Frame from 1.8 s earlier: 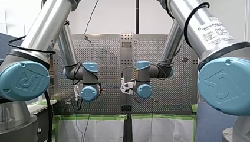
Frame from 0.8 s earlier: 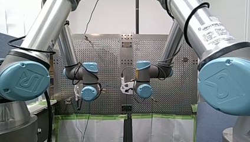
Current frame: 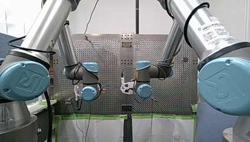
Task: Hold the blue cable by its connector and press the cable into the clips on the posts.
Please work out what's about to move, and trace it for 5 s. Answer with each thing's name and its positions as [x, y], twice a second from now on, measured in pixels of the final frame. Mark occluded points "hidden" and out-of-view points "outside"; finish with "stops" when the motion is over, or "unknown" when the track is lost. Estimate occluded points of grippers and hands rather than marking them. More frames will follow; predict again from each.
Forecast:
blue cable: [94, 100] [94, 100] [94, 100] [94, 100] [94, 100] [93, 100] [93, 101] [93, 101] [92, 102] [90, 105] [88, 104]
robot's left gripper: [98, 87] [98, 87] [98, 87] [98, 87] [98, 87] [98, 87] [98, 89] [98, 90] [98, 90] [98, 90] [93, 94]
robot's right gripper: [133, 84] [133, 84] [133, 84] [133, 84] [133, 84] [133, 84] [133, 84] [133, 84] [128, 87] [121, 102] [132, 102]

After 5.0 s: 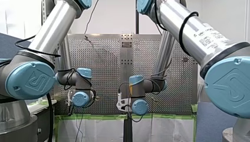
blue cable: [88, 104] [87, 96] [82, 86] [78, 78] [75, 70] [73, 66] [73, 66] [73, 66] [72, 65] [71, 65] [70, 66]
robot's left gripper: [93, 94] [93, 82] [90, 68] [88, 53] [83, 41] [78, 32] [78, 38] [78, 41] [79, 40] [77, 38] [77, 40]
robot's right gripper: [132, 102] [137, 88] [135, 69] [131, 49] [129, 43] [120, 47] [115, 40] [116, 40] [116, 38] stops

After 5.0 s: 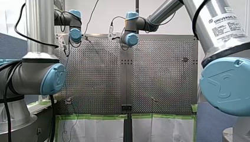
blue cable: [70, 66] [70, 66] [70, 66] [71, 66] [72, 66] [73, 66] [74, 66] [76, 66] [78, 65] [79, 64] [79, 64]
robot's left gripper: [77, 40] [77, 39] [77, 41] [77, 41] [78, 42] [78, 44] [80, 44] [80, 44] [80, 41] [82, 37] [83, 36]
robot's right gripper: [117, 37] [119, 38] [122, 39] [123, 42] stops

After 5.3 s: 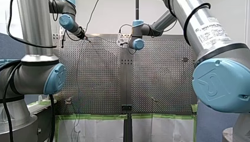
robot's left gripper: [83, 36] [83, 36] [87, 34] [92, 36] [94, 40] stops

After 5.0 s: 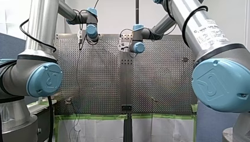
blue cable: [79, 63] [79, 63] [79, 62] [78, 62] [78, 62] [78, 60] [80, 58] [82, 57] [87, 58] [91, 59] [97, 61]
robot's left gripper: [95, 39] [96, 40] [96, 40] [95, 40] [98, 44] [103, 53] [110, 65] [110, 74] [115, 82] [121, 91] [130, 98]
robot's right gripper: [125, 48] [125, 48] [125, 48] [124, 48] [127, 54] [134, 63] [137, 72] [142, 78] [150, 92] [159, 106] [166, 103]

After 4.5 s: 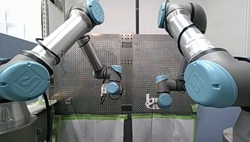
blue cable: [91, 59] [97, 61] [101, 63] [105, 65] [109, 66] [111, 67] stops
robot's left gripper: [121, 91] [130, 98] [135, 102] [139, 102] [144, 103] [149, 106] [149, 104] [149, 104] [148, 103] [149, 102] [147, 101]
robot's right gripper: [159, 106] [166, 103] [175, 102] [178, 100] [177, 105] [183, 104] [182, 103] [184, 105] [185, 101] [184, 100] [183, 100]

